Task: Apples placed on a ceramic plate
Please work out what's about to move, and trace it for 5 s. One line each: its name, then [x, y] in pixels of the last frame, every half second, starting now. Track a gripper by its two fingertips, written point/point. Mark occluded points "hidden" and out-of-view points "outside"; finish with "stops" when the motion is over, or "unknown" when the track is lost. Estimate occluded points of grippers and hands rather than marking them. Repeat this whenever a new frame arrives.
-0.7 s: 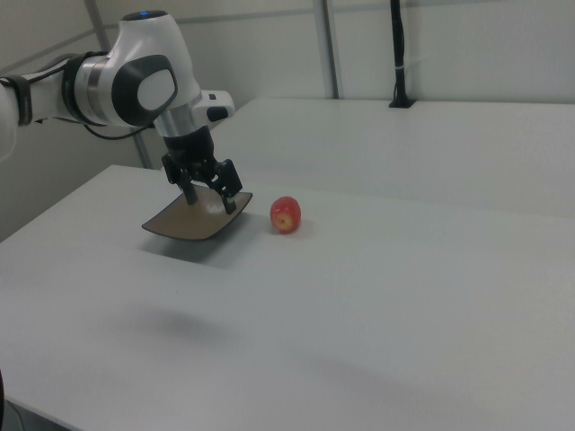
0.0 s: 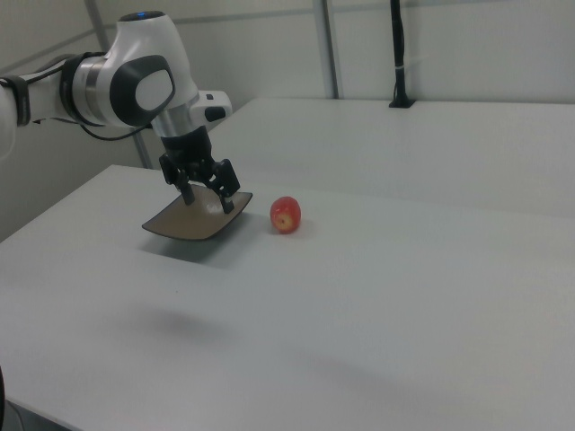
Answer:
red apple: [286, 215] [286, 215] [286, 215] [286, 216] [287, 217] [267, 200] [244, 179] [225, 180] [211, 202] [203, 214] [202, 214]
gripper: [229, 211]/[194, 203] [248, 195]/[213, 190] [273, 192]/[239, 195] [296, 202]/[264, 209] [302, 217]/[274, 225] [300, 214]/[278, 221] [278, 172]/[256, 178] [225, 183]/[202, 188] [224, 202]/[194, 209] [225, 201]/[194, 206] [216, 203]/[184, 206]

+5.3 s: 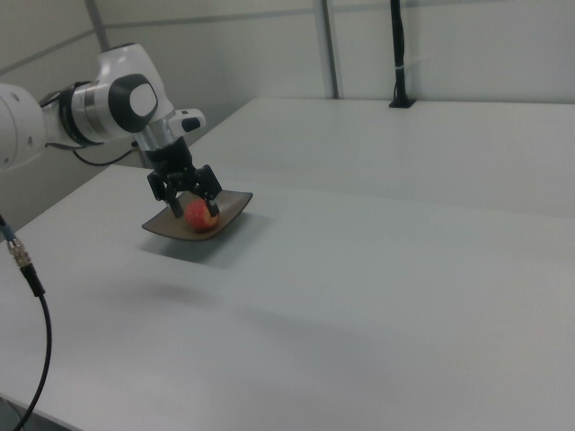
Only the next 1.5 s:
gripper: [216, 214]/[183, 215] [231, 209]/[199, 204] [232, 203]/[200, 195] [232, 207]/[200, 199]

